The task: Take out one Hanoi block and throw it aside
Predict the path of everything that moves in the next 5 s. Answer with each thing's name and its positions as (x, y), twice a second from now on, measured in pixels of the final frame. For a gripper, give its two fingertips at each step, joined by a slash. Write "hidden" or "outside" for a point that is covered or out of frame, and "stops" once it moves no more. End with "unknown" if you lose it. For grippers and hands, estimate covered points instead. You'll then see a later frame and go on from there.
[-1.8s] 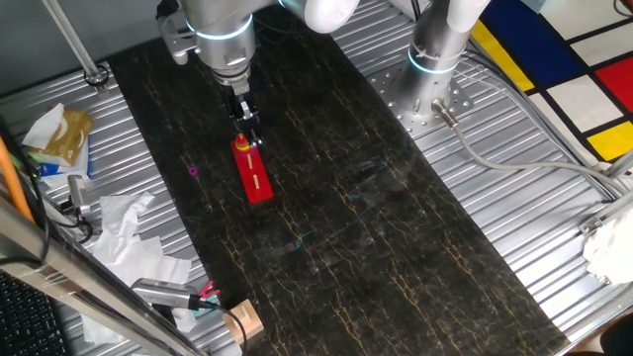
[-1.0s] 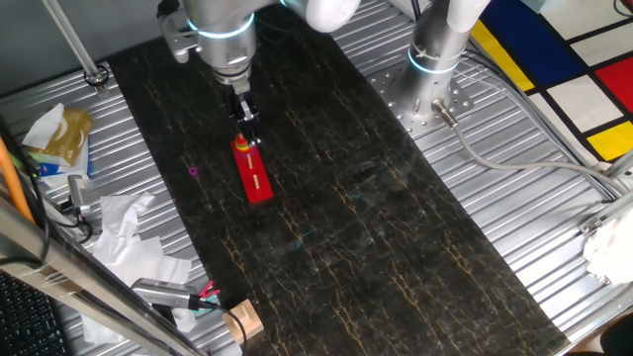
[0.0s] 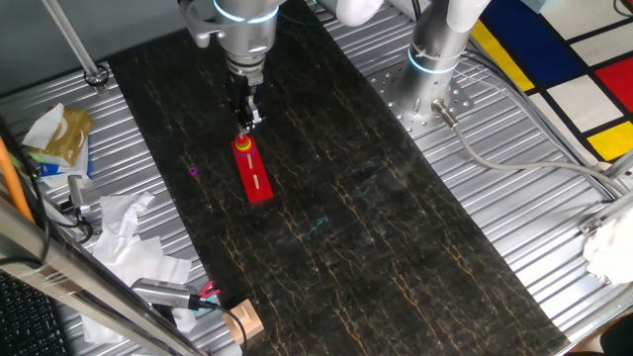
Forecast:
gripper: (243, 132)/(243, 131) (244, 130)/(244, 130) (244, 130)/(244, 130) (246, 132)/(242, 126) (241, 131)/(237, 125) (242, 134)/(234, 122) (241, 134)/(234, 122) (241, 135)/(233, 122) (241, 135)/(233, 122) (239, 133)/(231, 121) (235, 128)/(227, 116)

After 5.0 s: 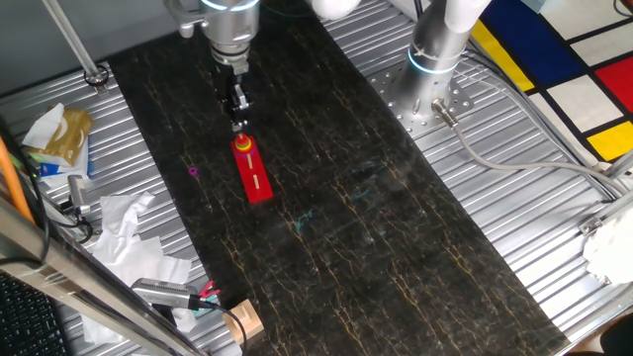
gripper: (235, 128)/(227, 116) (229, 127)/(221, 116) (227, 127)/(219, 116) (227, 128)/(219, 117) (227, 130)/(220, 119) (227, 133)/(219, 121) (229, 135)/(221, 124) (230, 138)/(221, 127) (229, 138)/(223, 131) (229, 139)/(225, 133) (230, 141)/(226, 135)

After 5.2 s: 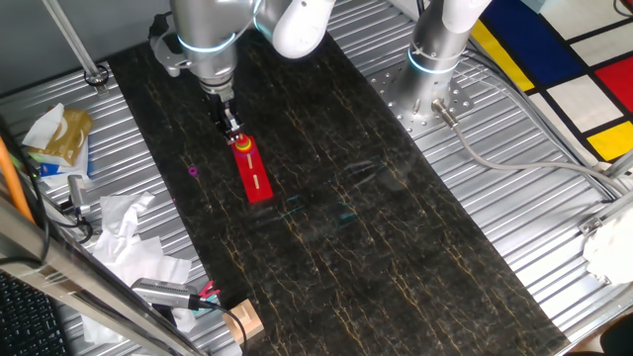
gripper: (229, 142)/(225, 136) (230, 141)/(226, 135) (235, 141)/(228, 131) (238, 140)/(231, 129) (241, 142)/(234, 131) (243, 142)/(237, 131) (245, 142)/(239, 131) stops

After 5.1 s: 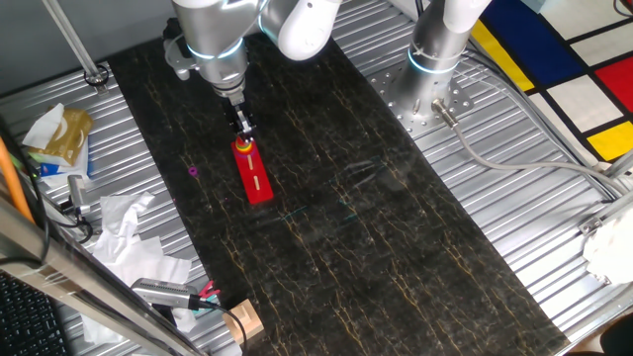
small red Hanoi ring: (243, 142) (243, 142) (243, 142) (243, 142) (242, 142) (240, 139) (235, 134) (219, 145) (198, 157) (185, 166) (185, 169)
gripper: (247, 143)/(242, 133) (246, 141)/(243, 135) (245, 141)/(242, 136) (245, 141)/(242, 136) (245, 141)/(242, 135) (243, 138)/(240, 132) (240, 135)/(237, 129) (227, 138)/(224, 132) (208, 148)/(205, 142) (192, 166)/(189, 160) (192, 167)/(189, 161)

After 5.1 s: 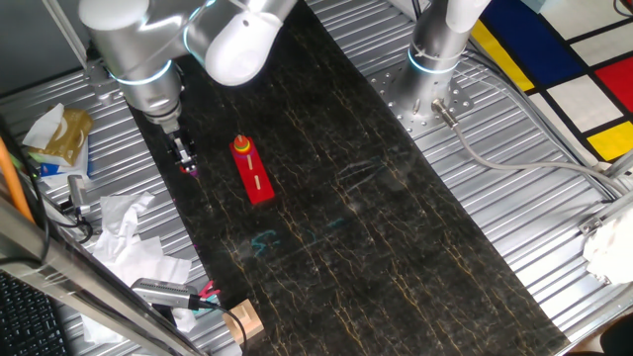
small red Hanoi ring: (185, 170) (183, 174) (183, 174) (183, 174) (183, 174) (183, 174) (184, 175) (185, 176) (186, 177) (194, 181) (195, 181)
gripper: (190, 168)/(188, 162) (187, 173)/(185, 167) (188, 173)/(185, 166) (188, 174)/(185, 167) (188, 174)/(186, 167) (187, 174)/(185, 167) (188, 174)/(186, 167) (187, 176)/(185, 170) (191, 178)/(189, 172) (197, 182)/(195, 176) (200, 181)/(198, 175)

